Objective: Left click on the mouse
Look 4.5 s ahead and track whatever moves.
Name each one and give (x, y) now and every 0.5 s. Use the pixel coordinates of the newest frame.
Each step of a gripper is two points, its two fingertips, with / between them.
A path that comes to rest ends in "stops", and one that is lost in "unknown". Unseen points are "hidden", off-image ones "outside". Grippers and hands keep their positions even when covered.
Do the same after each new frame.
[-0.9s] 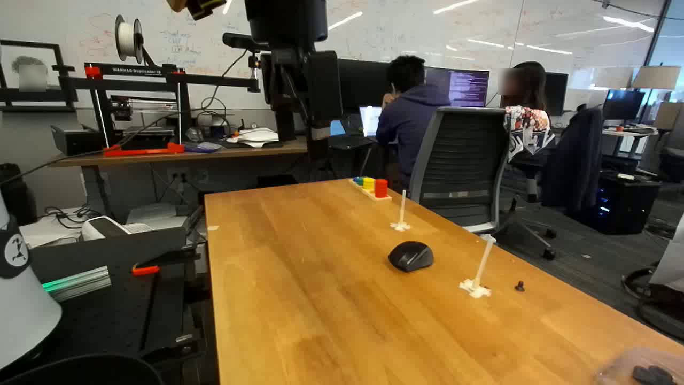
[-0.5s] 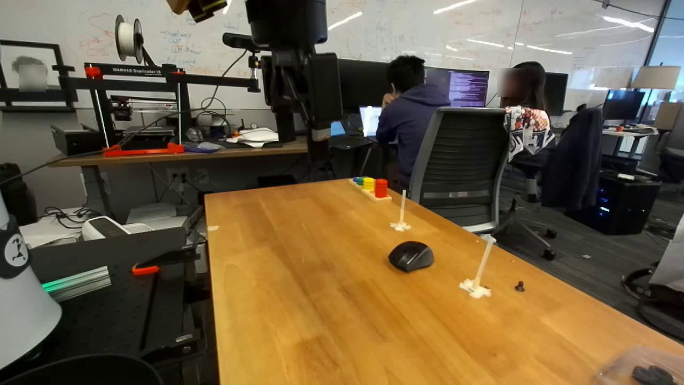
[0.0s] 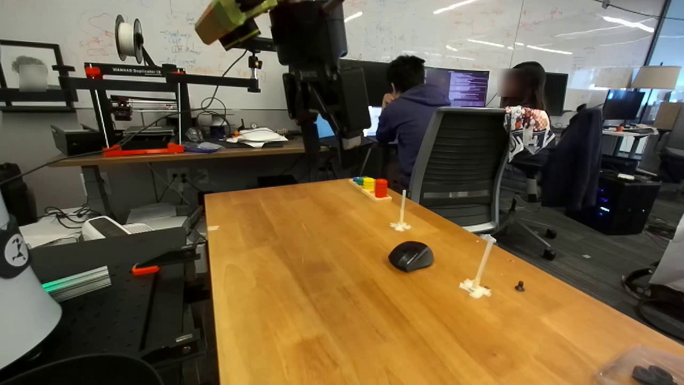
gripper: (350, 169)/(315, 155) (357, 209)/(324, 190) (386, 243)/(354, 222) (401, 253)/(388, 247) (402, 257)/(401, 257) (409, 257)/(408, 257) (411, 256)/(410, 256) (406, 260)/(406, 259) (396, 228)/(396, 228) (372, 184)/(372, 184)

